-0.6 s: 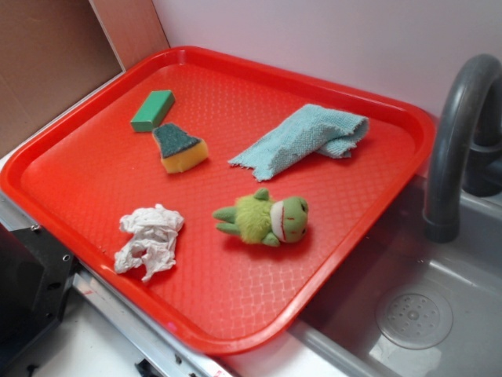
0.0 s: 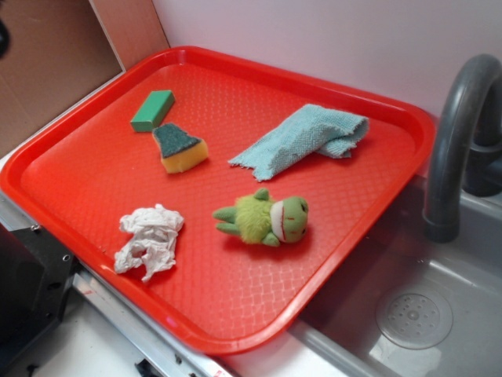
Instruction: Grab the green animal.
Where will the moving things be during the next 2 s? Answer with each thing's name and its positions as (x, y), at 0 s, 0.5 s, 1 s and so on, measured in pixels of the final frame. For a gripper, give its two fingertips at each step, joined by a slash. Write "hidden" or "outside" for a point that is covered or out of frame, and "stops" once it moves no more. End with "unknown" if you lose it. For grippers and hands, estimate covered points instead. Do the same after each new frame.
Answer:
robot's right gripper: outside/(5, 46) (118, 53)/(125, 98) (231, 118)/(233, 172) (274, 174)/(270, 228) (280, 203)/(274, 249)

